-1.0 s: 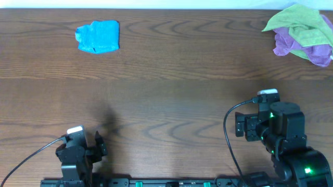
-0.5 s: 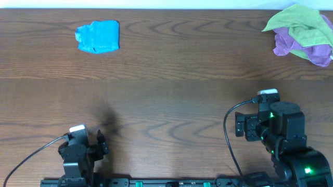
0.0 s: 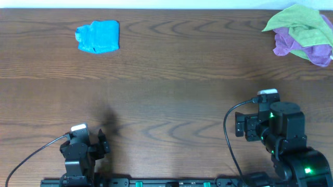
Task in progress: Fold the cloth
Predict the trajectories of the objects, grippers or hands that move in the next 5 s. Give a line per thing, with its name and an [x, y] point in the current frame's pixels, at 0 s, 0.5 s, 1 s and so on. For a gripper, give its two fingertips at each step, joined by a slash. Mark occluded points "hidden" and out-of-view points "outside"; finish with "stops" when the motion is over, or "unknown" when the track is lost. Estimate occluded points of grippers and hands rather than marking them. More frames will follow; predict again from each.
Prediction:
robot's right gripper: [234, 113]/[265, 110] [234, 113]/[265, 110] [234, 113]/[265, 110] [245, 119]/[279, 117] [248, 130]/[282, 129] [234, 124]/[263, 120] [229, 124]/[256, 121] [226, 127]/[253, 124] stops

